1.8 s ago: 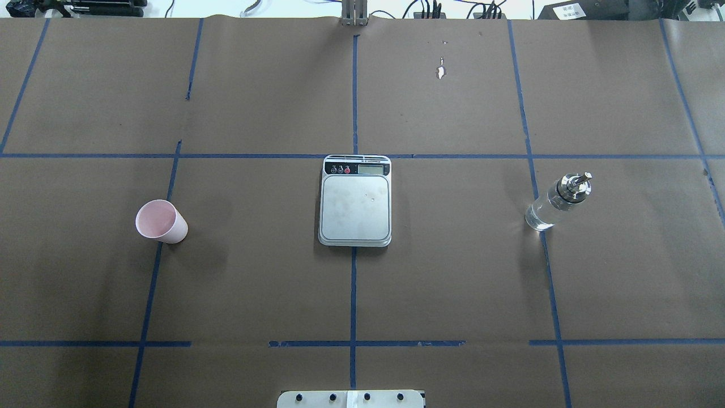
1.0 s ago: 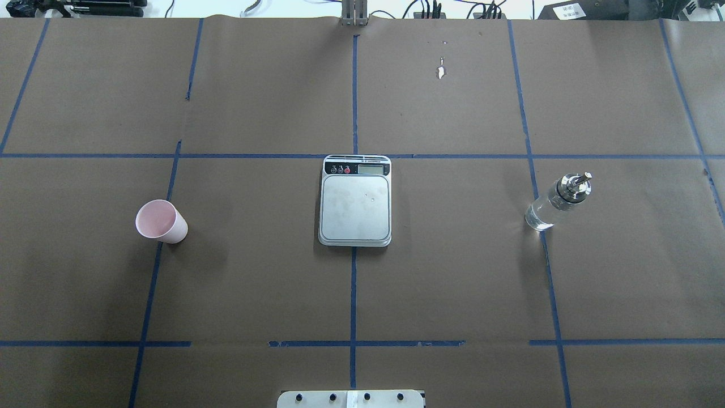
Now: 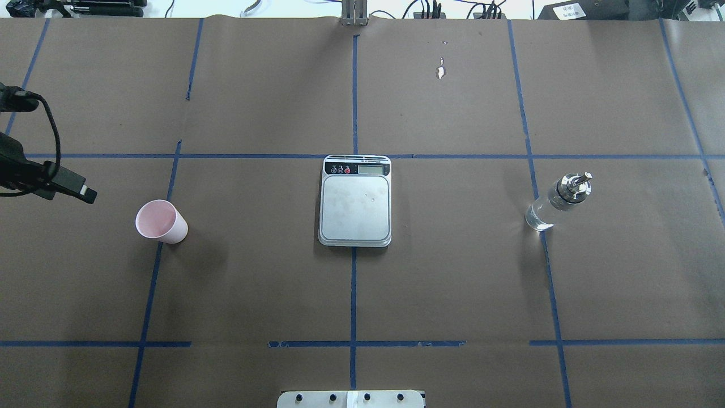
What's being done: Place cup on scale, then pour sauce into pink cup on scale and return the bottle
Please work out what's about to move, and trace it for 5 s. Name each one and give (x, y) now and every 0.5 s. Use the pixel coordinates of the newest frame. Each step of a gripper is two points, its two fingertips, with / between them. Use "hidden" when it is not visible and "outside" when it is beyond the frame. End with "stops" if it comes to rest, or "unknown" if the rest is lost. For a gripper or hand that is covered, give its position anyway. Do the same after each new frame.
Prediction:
pink cup: (162, 222) (162, 222) (162, 222) (162, 222) (163, 222) (184, 205) (273, 184) (340, 181) (357, 182) stops
robot's left gripper: (55, 195)/(93, 199) (89, 211)/(130, 215) (114, 215)/(155, 218) (118, 221)/(157, 224) (133, 226)/(161, 229) (160, 215)/(162, 215) (257, 191)/(259, 190) (325, 187)/(326, 187) (340, 187)/(341, 186) (337, 190)/(339, 190) (331, 193)/(352, 190)

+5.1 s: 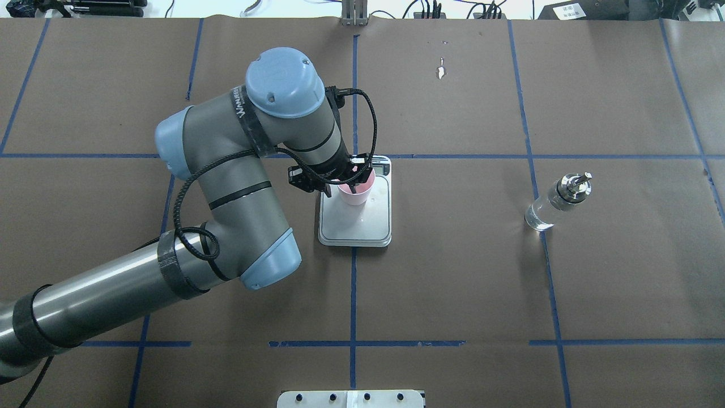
robot's left gripper: (327, 194)/(352, 190) (286, 178)/(318, 172) (277, 165)/(309, 159) stops
robot's right gripper: outside (697, 176)/(720, 168) (623, 219)/(646, 210) (583, 241)/(608, 237) (554, 240)/(584, 237) (542, 236)/(575, 232) (542, 242)/(578, 236) (546, 235)/(585, 229) (547, 224)/(588, 219) (540, 221)/(581, 216) (539, 222)/(580, 217)

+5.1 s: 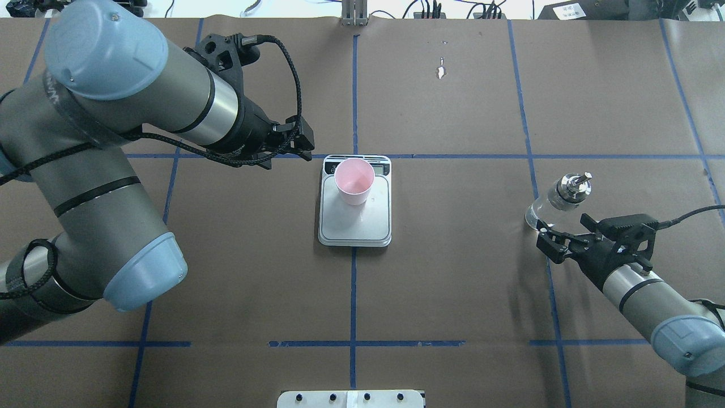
clear glass bottle with metal spout: (557, 203) (557, 203) (557, 203) (557, 203) (557, 203) (556, 199) (550, 187) (524, 176) (497, 166) (469, 160) (442, 154)
robot's left gripper: (271, 164)/(308, 156) (271, 164)/(308, 156) (271, 164)/(308, 156) (270, 164)/(307, 156) (268, 165)/(305, 157) (268, 165)/(304, 158) (267, 163)/(303, 156) (248, 137)/(284, 128) (226, 119)/(260, 111) (222, 119)/(256, 111) (216, 120)/(250, 112)
robot's right gripper: (539, 222)/(580, 217) (530, 222)/(569, 217) (531, 221)/(571, 216) (527, 211)/(567, 207) (531, 206)/(569, 203) (532, 200)/(560, 198) (525, 189)/(554, 185) (492, 176)/(522, 171) (447, 164)/(479, 156) (426, 161)/(458, 151) (429, 167)/(459, 153)

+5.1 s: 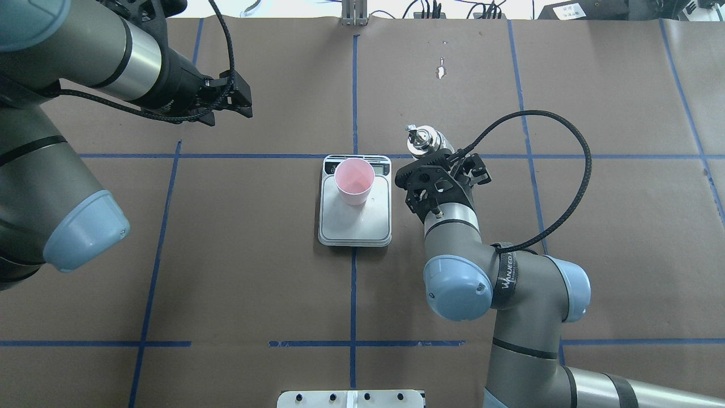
clear glass bottle with metal spout: (438, 153) (430, 150) (425, 144) (422, 135) stops
robot's left gripper: (215, 120)/(249, 113) (208, 123)/(242, 116) (200, 123)/(234, 118) stops
robot's right gripper: (429, 167)/(459, 153) (423, 164)/(450, 146) (424, 154)/(448, 134) (429, 147)/(449, 124) (435, 144)/(449, 119) (439, 144)/(447, 118) (437, 140)/(440, 115) (438, 139)/(437, 114) (442, 137)/(437, 113) stops

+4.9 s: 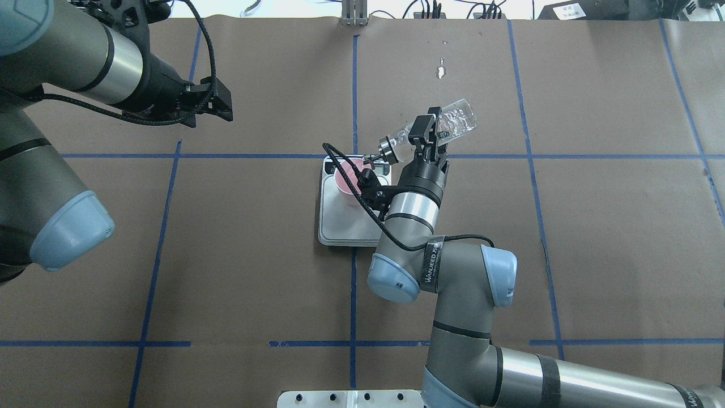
clear glass bottle with metal spout: (426, 131) (426, 132) (433, 140) (428, 152) (421, 157) (441, 159) (473, 162) (542, 170) (573, 176) (562, 175) (556, 176)
robot's right gripper: (444, 133)/(436, 108) (440, 133)/(439, 109) (445, 143)/(451, 119) (436, 155)/(449, 134) (422, 164)/(442, 144) (414, 163)/(443, 151) (456, 162)/(487, 155) (532, 174)/(564, 168) (545, 178)/(577, 174) (536, 178)/(565, 178) (524, 178)/(553, 179)

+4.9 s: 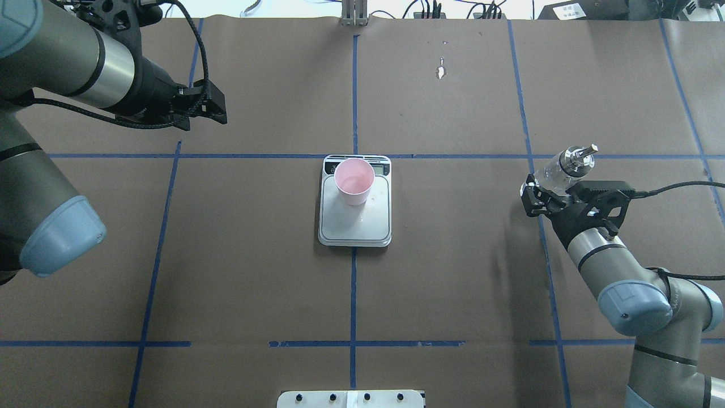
robot's left gripper: (191, 125)/(225, 119) (190, 124)/(225, 118) (189, 123)/(224, 117) (189, 123)/(224, 117) (189, 124)/(223, 117) (189, 124)/(224, 118) (189, 125)/(223, 119) (187, 127)/(221, 121) (163, 122)/(197, 120) (80, 92)/(115, 97) outside/(15, 77)
robot's right gripper: (524, 177)/(553, 178) (527, 180)/(556, 181) (526, 181)/(554, 181) (524, 185)/(552, 185) (519, 187)/(559, 188) (523, 195)/(564, 195) (540, 221)/(582, 219) (563, 247)/(606, 242) (601, 245)/(643, 241) (693, 234)/outside outside

